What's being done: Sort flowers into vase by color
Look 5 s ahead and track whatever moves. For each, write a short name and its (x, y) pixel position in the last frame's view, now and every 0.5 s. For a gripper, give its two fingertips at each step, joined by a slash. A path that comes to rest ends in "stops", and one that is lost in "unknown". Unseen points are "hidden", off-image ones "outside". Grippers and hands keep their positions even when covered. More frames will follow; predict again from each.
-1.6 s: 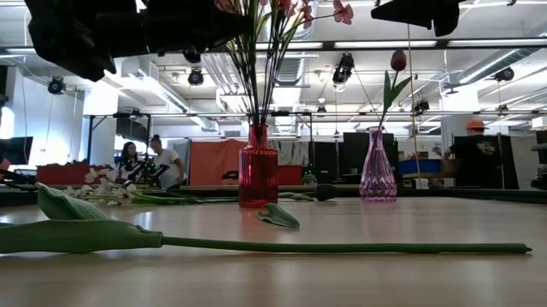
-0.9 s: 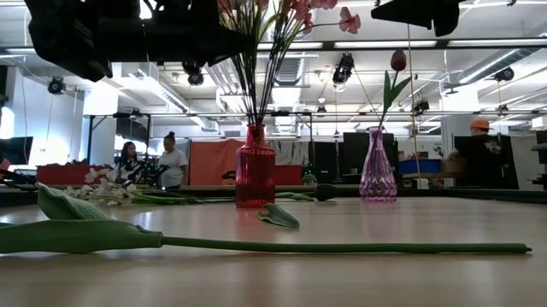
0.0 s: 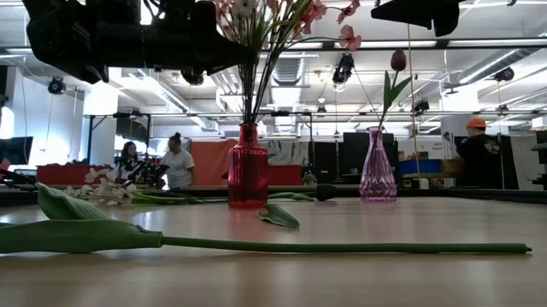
white flower bunch: (252, 55) (251, 57) (250, 59) (248, 60) (245, 62) stops
robot's left gripper: (253, 53)/(253, 53) (254, 58)/(254, 58) (253, 61)/(255, 59) (251, 61)/(257, 55) (229, 65)/(237, 57) (193, 73)/(193, 64) (163, 91)/(159, 76) (151, 105)/(142, 93) (141, 107)/(126, 95) (136, 121)/(122, 110) (137, 122)/(124, 110)
robot's right gripper: outside/(371, 14) outside/(371, 13) outside/(371, 13) outside/(371, 13) outside/(371, 13) (380, 3)/(396, 46) outside outside outside outside outside

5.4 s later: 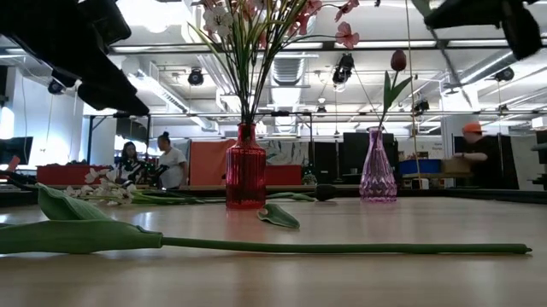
red tulip: (434, 32) (408, 30) (371, 26) (363, 40) (368, 55) (371, 92) (376, 102) (380, 107) stops
robot's left gripper: (145, 111)/(133, 95) (155, 94)/(144, 72) (162, 80)/(152, 54) (163, 79)/(153, 52) (162, 79)/(153, 52) (162, 79)/(153, 52) (161, 80)/(152, 52) (152, 96)/(142, 71) (122, 143)/(120, 133) (64, 146)/(46, 113) (87, 80)/(65, 26)
robot's right gripper: (427, 24)/(427, 24) outside outside (362, 28)/(362, 28) (367, 39)/(367, 39) (362, 49)/(367, 51) (364, 64)/(378, 70) (390, 77)/(407, 88) (399, 65)/(413, 86) (446, 55)/(440, 93) (389, 62)/(369, 100)

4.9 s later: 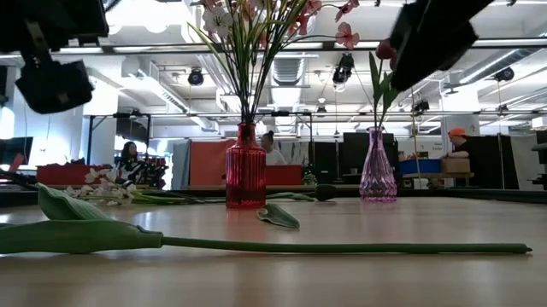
dark tulip: (179, 237) (179, 237) (175, 242) (164, 182) (305, 24) (391, 10) (375, 28) (368, 49) (364, 64) (365, 77) (368, 92)
robot's left gripper: (85, 90)/(63, 37) (89, 24)/outside (39, 8)/outside outside outside outside outside outside outside stops
robot's right gripper: (419, 36)/(394, 83) (218, 144)/(240, 152) (99, 216)/(137, 207) (101, 245)/(103, 244) outside outside outside (370, 19)/(370, 19) (362, 33)/(362, 33) (354, 47)/(355, 47) (349, 44)/(361, 44)

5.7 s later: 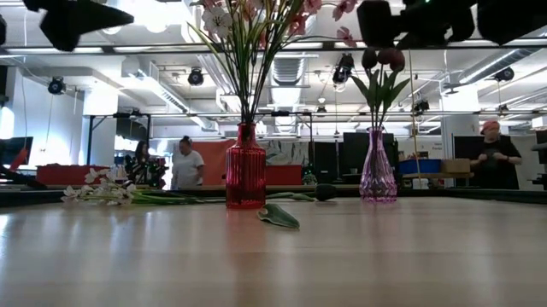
white flower bunch: (138, 194) (138, 194) (138, 194) (138, 195) (138, 194) (137, 174) (137, 143) (139, 87) (133, 21) (122, 2) hidden
robot's left gripper: (133, 16)/outside (149, 115)/(149, 107) (180, 143)/(179, 146) (189, 184)/(186, 194) (193, 198)/(189, 207) (186, 199)/(185, 199) (185, 158)/(185, 158) (177, 59)/(177, 59) outside outside outside
robot's right gripper: (370, 51)/(396, 50) (373, 34)/(398, 37) (373, 33)/(398, 37) (373, 34)/(397, 37) (372, 35)/(397, 37) (373, 33)/(397, 36) (375, 28)/(399, 32) (372, 23)/(395, 28) outside outside outside

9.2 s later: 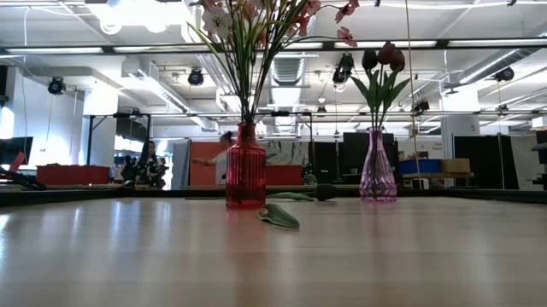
pink flower bunch: (273, 60) (273, 60) (275, 63) (277, 66) stops
white flower bunch: hidden (297, 10) (291, 18) (289, 28) (292, 37) (293, 41) (291, 43) (290, 44) (287, 30) (287, 21) (267, 34)
robot's left gripper: outside (167, 30)/(131, 7) (207, 105)/(201, 99) (234, 131)/(234, 124) (233, 137)/(236, 130) (232, 142)/(237, 136) (237, 152)/(242, 147) (246, 165)/(255, 163) (252, 161)/(262, 159) stops
robot's right gripper: outside outside outside (276, 20)/(276, 20) (277, 22)/(277, 22) (277, 26)/(277, 26) (275, 33)/(275, 33) (274, 34)/(275, 34) (275, 14)/(275, 14) (280, 4)/(280, 4) (256, 14)/(257, 14)

